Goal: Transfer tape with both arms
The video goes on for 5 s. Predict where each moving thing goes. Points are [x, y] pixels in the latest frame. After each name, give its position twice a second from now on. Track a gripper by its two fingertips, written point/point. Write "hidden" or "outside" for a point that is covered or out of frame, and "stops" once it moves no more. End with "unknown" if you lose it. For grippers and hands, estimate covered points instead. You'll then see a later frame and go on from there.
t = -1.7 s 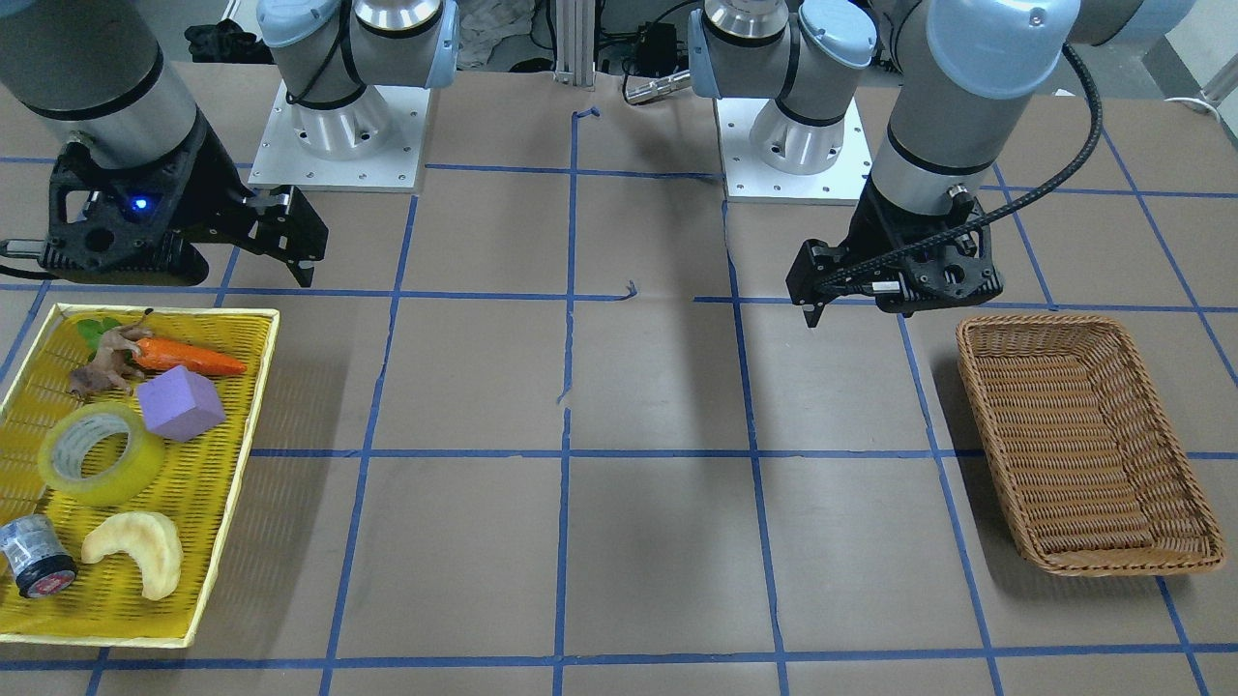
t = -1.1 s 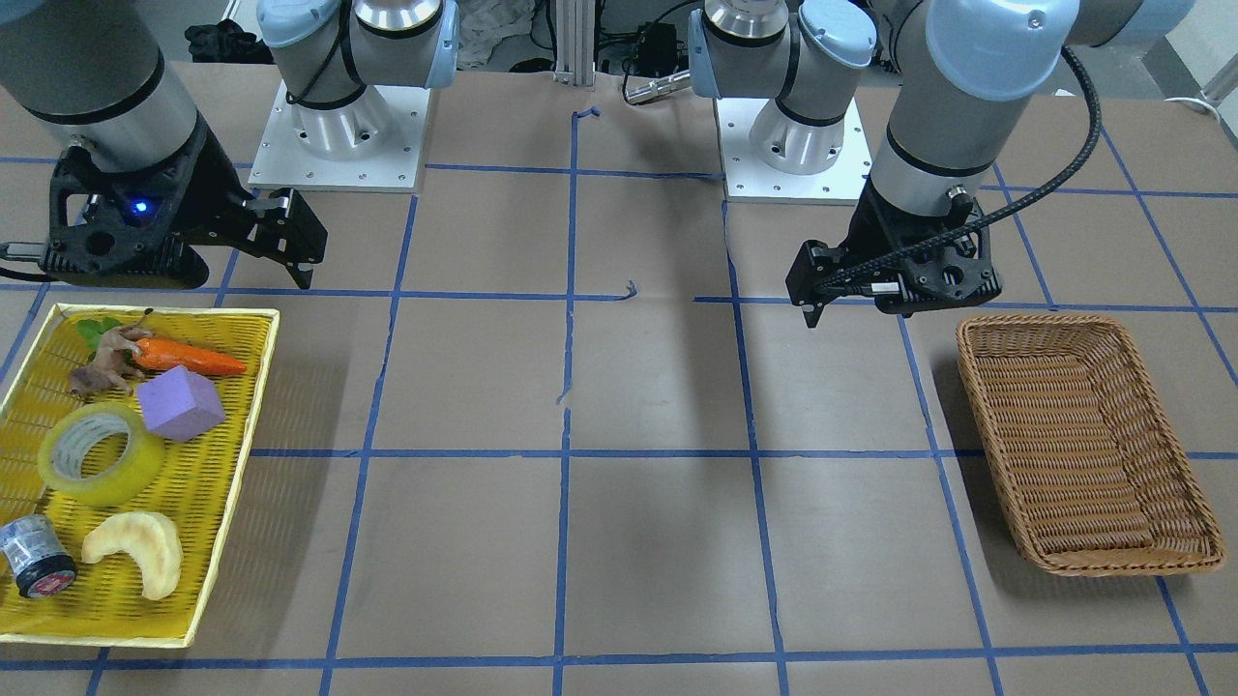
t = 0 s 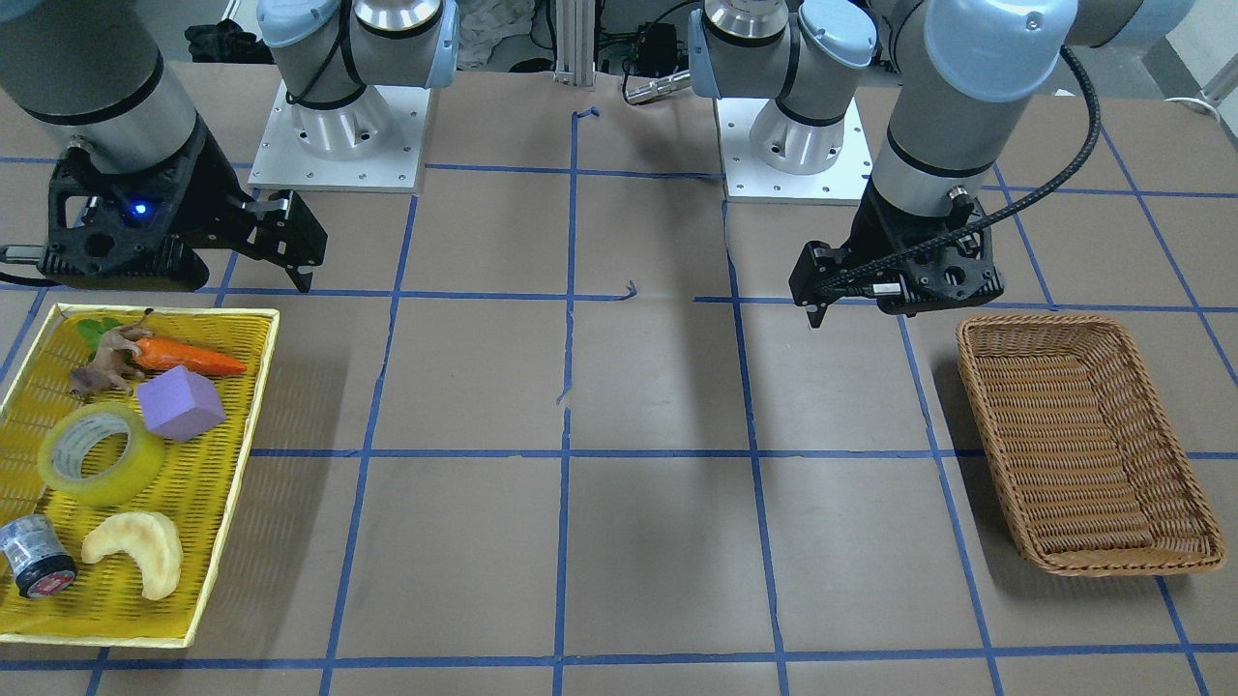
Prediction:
yellow tape roll: [101, 452] [101, 452] [101, 452] [101, 452] [101, 452] [101, 452] [101, 452] [84, 458] [67, 463] [64, 477] [147, 537]
robot's right gripper: [304, 283]/[200, 282] [305, 284]/[201, 282] [303, 292]/[198, 291] [276, 332]/[167, 343] [174, 378]/[66, 414] [94, 423]/outside [84, 447]/[11, 484] [78, 459]/[50, 474] [59, 465]/[41, 474] outside [100, 549]/[77, 558]

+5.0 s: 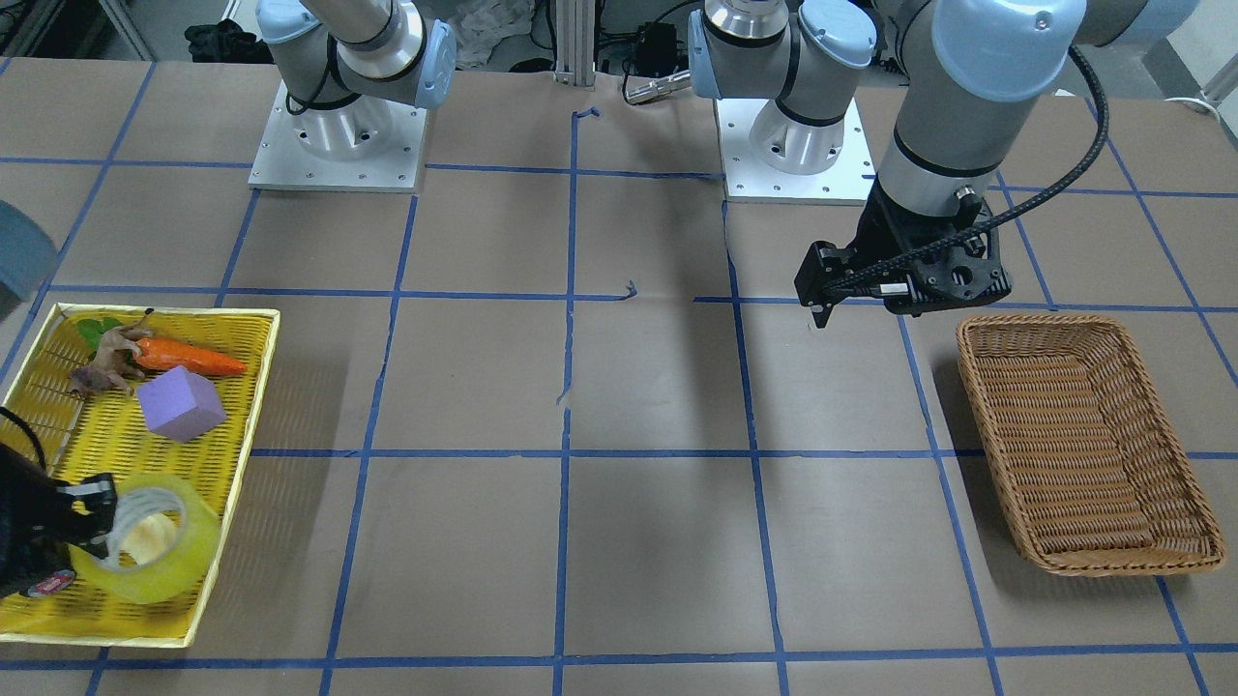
yellow tape roll: [147, 537] [375, 543] [456, 540] [511, 537] [567, 534] stops
robot's left gripper: [907, 312]/[821, 322] [907, 311]/[821, 322] [908, 312]/[822, 323] [908, 312]/[822, 323] [907, 312]/[821, 323] [908, 312]/[821, 323] [886, 347]/[801, 355] [810, 474]/[731, 476] [723, 533]/[646, 527] [657, 546]/[584, 535] [636, 544]/[572, 533]
robot's right gripper: [100, 549]/[77, 558] [335, 554]/[315, 561] [490, 527]/[472, 530] [536, 528]/[520, 532] [542, 531]/[514, 537] [568, 539]/[486, 556] [485, 475]/[386, 486] [381, 322]/[280, 320] [372, 280]/[269, 276] stops

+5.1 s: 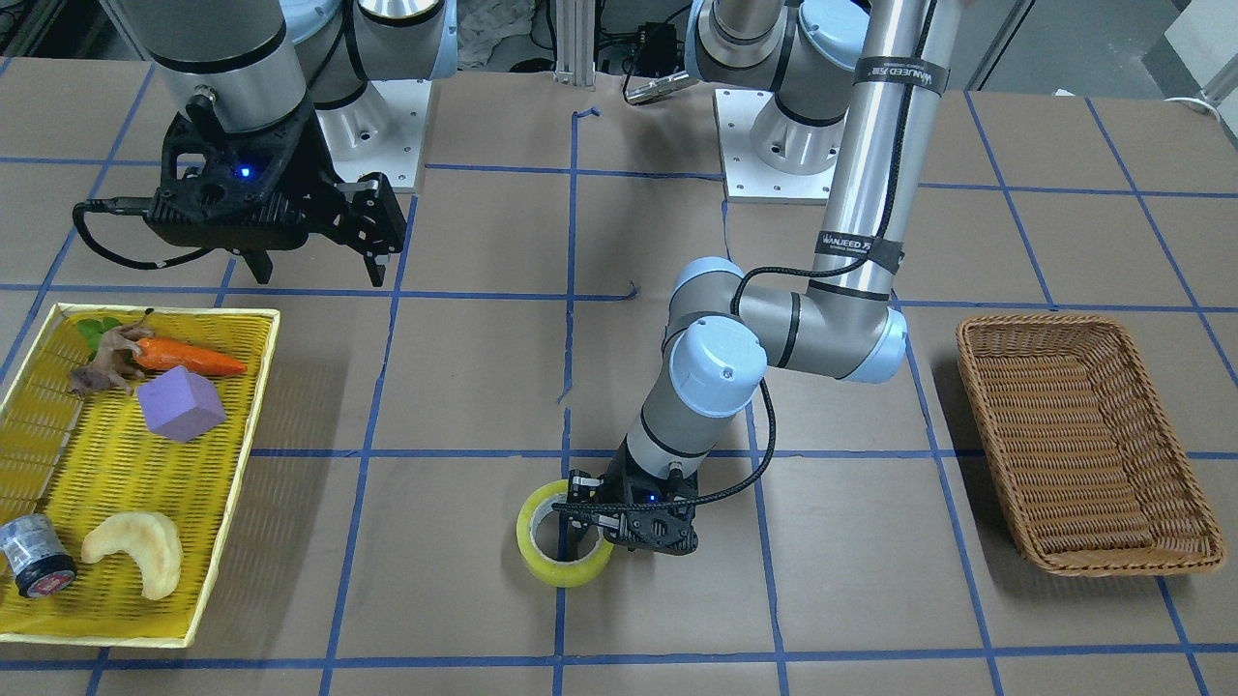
yellow tape roll: [567, 534] [642, 535] [717, 537] [849, 506] [1057, 433] [1106, 416] [1093, 422] [1079, 428] stops
robot's left gripper: [629, 544]/[576, 535] [612, 546]/[595, 543] [732, 550]/[711, 549] [1036, 512]/[1015, 510] [1176, 437]/[1159, 434] [1140, 430]/[1125, 429] [1141, 421]/[1111, 418] [1189, 362]/[1118, 365] [1095, 315]/[1011, 325] [939, 297]/[843, 292] [882, 289]/[787, 276]

